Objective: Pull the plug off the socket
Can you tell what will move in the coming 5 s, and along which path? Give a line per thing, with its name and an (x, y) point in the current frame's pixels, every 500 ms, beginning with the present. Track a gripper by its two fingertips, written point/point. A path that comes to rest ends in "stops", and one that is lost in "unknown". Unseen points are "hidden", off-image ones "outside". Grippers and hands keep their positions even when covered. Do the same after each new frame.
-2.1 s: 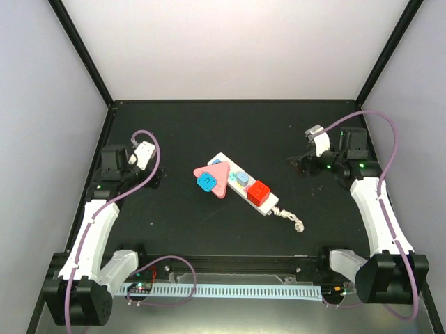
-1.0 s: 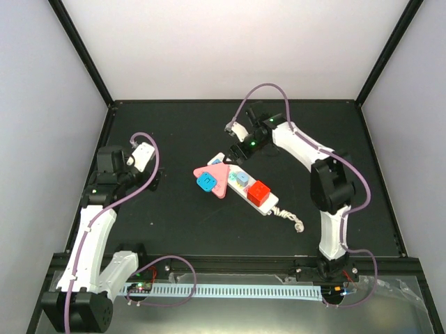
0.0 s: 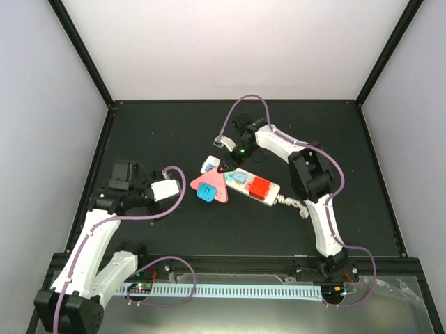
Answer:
left gripper: (173, 211)/(179, 196) (183, 207)/(183, 190) (187, 207)/(187, 189) (198, 208)/(195, 188) (212, 199)/(202, 185) (213, 197)/(205, 184) (210, 196)/(208, 182) (209, 197)/(208, 182) (206, 195)/(208, 181) (205, 193)/(207, 179) (200, 187)/(203, 174)
right gripper: (217, 170)/(222, 173) (214, 171)/(218, 173) (212, 164)/(217, 167) (211, 170)/(215, 172) stops

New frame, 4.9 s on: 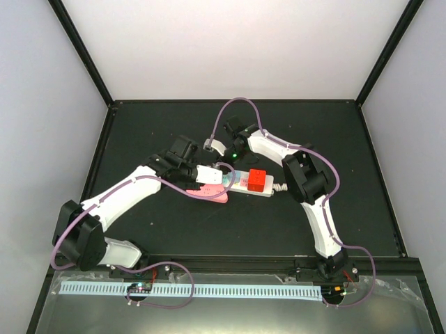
blue square plug: hidden hidden hidden (197, 179) (198, 184) (198, 187) (198, 187) (197, 187) (200, 186) (203, 188) (200, 179)
left gripper: (201, 187)/(203, 175) (199, 185)/(201, 173) (194, 180)/(196, 168) (199, 182)/(197, 171) (201, 188)/(197, 179) (201, 190)/(196, 182) (200, 190)/(195, 182) (198, 193)/(193, 185) (196, 194)/(192, 186) (198, 195)/(194, 186) (195, 187)/(191, 180)
right gripper: (209, 171)/(213, 174) (208, 170)/(213, 173) (210, 158)/(217, 163) (219, 162)/(221, 172) (211, 172)/(212, 188) (205, 178)/(206, 194) (204, 179)/(204, 192) (204, 180)/(204, 191) (208, 180)/(207, 190) (212, 181)/(210, 193) (211, 168)/(208, 189)

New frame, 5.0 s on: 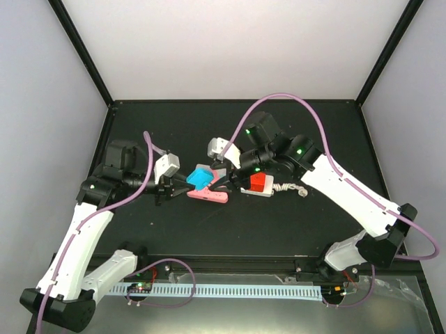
blue square plug: (200, 179) (195, 163) (192, 151) (194, 152) (195, 156) (197, 159) (199, 162) (202, 164) (204, 166) stops
left gripper: (195, 186)/(191, 180) (191, 172)/(186, 166) (189, 160)/(183, 156) (190, 161)/(185, 157) (192, 164)/(186, 159) (194, 167)/(187, 163) (195, 170)/(189, 165) (198, 173)/(192, 167) (200, 174)/(194, 169) stops
right gripper: (210, 167)/(208, 189) (208, 168)/(205, 189) (203, 171)/(199, 186) (202, 166)/(197, 178) (201, 164)/(199, 173) (205, 164)/(201, 173) (208, 164)/(205, 176) (210, 162)/(206, 177) (212, 161)/(207, 177) (211, 158)/(208, 178) (209, 156)/(207, 175)

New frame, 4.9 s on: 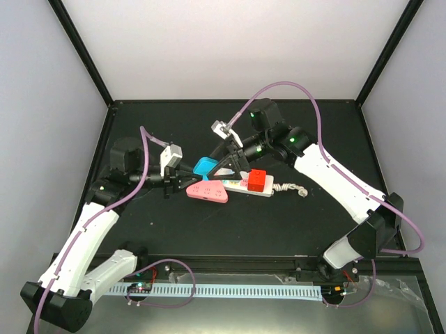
blue square plug: (206, 168) (203, 171) (182, 163) (160, 154) (150, 149) (152, 149) (153, 150) stops
left gripper: (202, 177)/(197, 171) (200, 179)/(194, 173) (179, 170)/(175, 162) (159, 160)/(155, 152) (149, 156)/(146, 146) (151, 155)/(148, 145) (150, 154)/(149, 145) (150, 153)/(151, 145) (156, 164)/(161, 157) (176, 197)/(185, 188) (189, 197)/(191, 183)
right gripper: (210, 157)/(207, 177) (204, 150)/(210, 165) (213, 137)/(216, 148) (222, 124)/(223, 131) (227, 112)/(227, 117) (231, 103)/(231, 107) (237, 110)/(233, 118) (243, 119)/(235, 129) (248, 130)/(238, 144) (252, 148)/(242, 165) (250, 161)/(243, 174)

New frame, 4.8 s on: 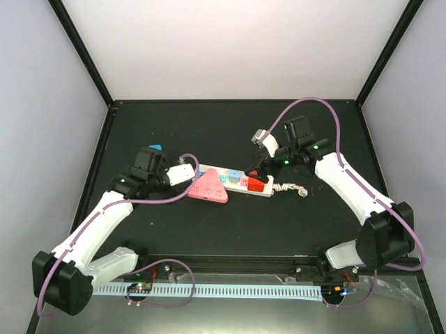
left gripper: (185, 196)/(189, 182) (197, 199)/(197, 183) (199, 201)/(199, 186) (192, 194)/(194, 185) (192, 187)/(193, 182) (190, 190)/(191, 184) (191, 194)/(194, 188) stops
right gripper: (252, 159)/(245, 173) (247, 166)/(241, 176) (243, 172)/(238, 180) (238, 172)/(234, 181) (235, 171)/(231, 181) stops

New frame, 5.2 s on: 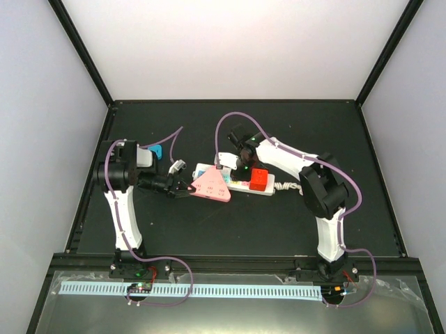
pink triangular socket adapter: (210, 185) (212, 182) (208, 177) (182, 170) (157, 162) (136, 159) (135, 164) (134, 169) (134, 171) (137, 171) (143, 167)
left gripper: (192, 194)/(197, 189) (193, 191)/(197, 186) (190, 187)/(193, 183) (168, 182)/(171, 178) (145, 177)/(148, 172) (127, 175)/(131, 170) (127, 178)/(130, 173) (126, 182)/(130, 177) (127, 183)/(131, 178) (131, 179)/(137, 173) (138, 167)/(144, 161)
right gripper: (235, 170)/(231, 180) (235, 170)/(231, 180) (225, 158)/(227, 167) (224, 158)/(229, 166) (223, 159)/(231, 165) (223, 160)/(233, 165) (224, 162)/(235, 168) (224, 165)/(236, 171) (225, 167)/(238, 173) (225, 169)/(241, 174) (226, 170)/(243, 175)

